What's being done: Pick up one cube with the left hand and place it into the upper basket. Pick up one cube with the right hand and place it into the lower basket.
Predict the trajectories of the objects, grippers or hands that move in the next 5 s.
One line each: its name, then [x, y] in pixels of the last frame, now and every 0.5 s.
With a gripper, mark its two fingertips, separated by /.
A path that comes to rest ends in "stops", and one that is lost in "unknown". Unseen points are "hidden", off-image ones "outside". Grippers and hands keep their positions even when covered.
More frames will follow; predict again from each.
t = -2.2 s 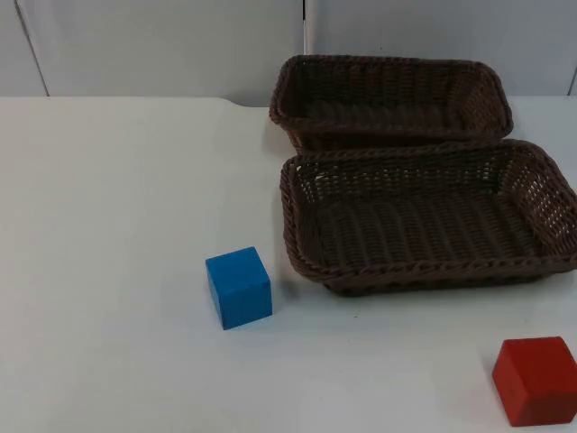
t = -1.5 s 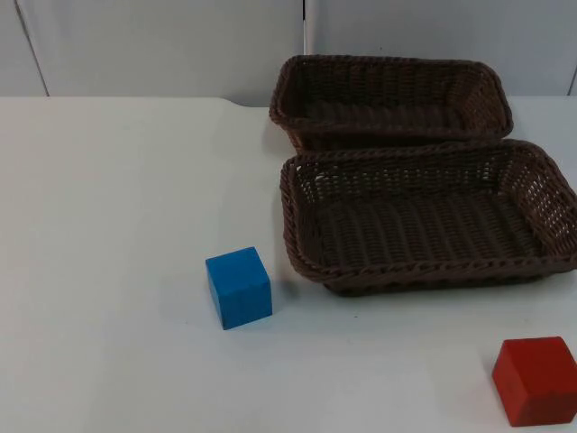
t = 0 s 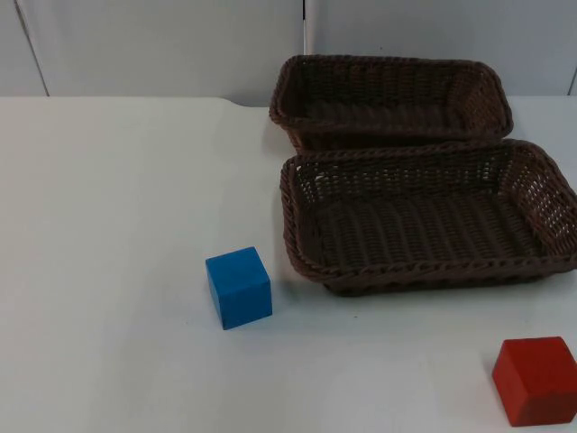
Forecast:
blue cube: [239, 287] [239, 287] [239, 287] [239, 287] [239, 287] [239, 287] [239, 287] [239, 287] [239, 270] [238, 229] [237, 188]
robot's left gripper: outside outside outside outside/[35, 52] [74, 90]/[147, 130] [146, 141]/[197, 187] [207, 221]/[244, 276] [224, 263]/[259, 320] [226, 259]/[263, 315] [233, 261]/[251, 293] [228, 158]/[250, 193]

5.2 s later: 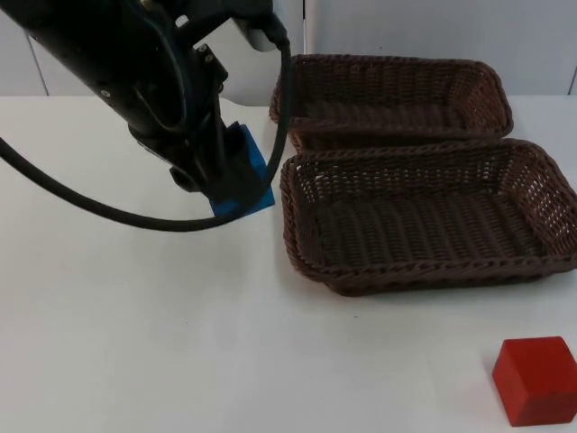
blue cube: [236, 171] [254, 119] [294, 91] [351, 76] [381, 81] [380, 106] [386, 113] stops
robot's left gripper: [227, 155]/[249, 190] [240, 118]/[275, 141] [279, 83]/[317, 93] [354, 37]/[390, 39] [368, 71]/[400, 73] [363, 86]/[393, 91] [369, 55]/[415, 60] outside outside outside outside

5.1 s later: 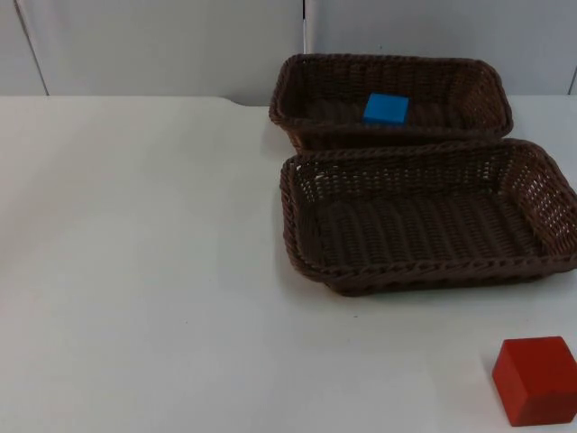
robot's left gripper: outside [180, 50]/[248, 58] [77, 62]/[154, 64] [4, 83]/[90, 89] outside/[53, 90] outside outside outside outside outside outside

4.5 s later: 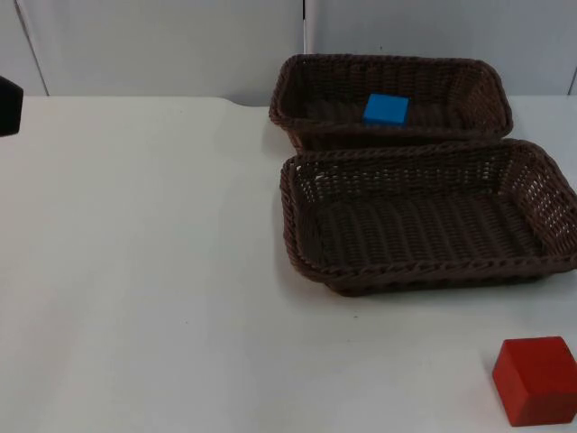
red cube: [537, 381] [537, 381] [537, 381] [537, 381] [540, 371] [555, 321] [570, 271] [575, 247] [575, 234] [534, 183] [498, 189]
robot's right gripper: outside outside [520, 347]/outside [494, 366]/outside [491, 400]/[561, 386] [508, 356]/[558, 347] [561, 255]/outside [566, 238]/outside [558, 230]/outside [505, 197]/[555, 185] [460, 178]/[502, 170]

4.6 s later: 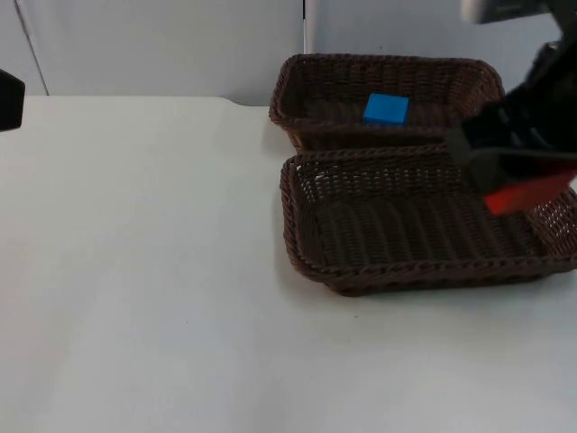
red cube: [524, 171] [492, 193] [460, 215] [458, 217] [455, 219] stops
robot's right gripper: [482, 181]/[530, 168] [458, 184]/[499, 176] [429, 225]/[465, 217] [423, 235]/[462, 226] [419, 241]/[472, 229] [440, 151]/[498, 141] [477, 62]/[544, 53] [556, 39]/outside outside outside outside

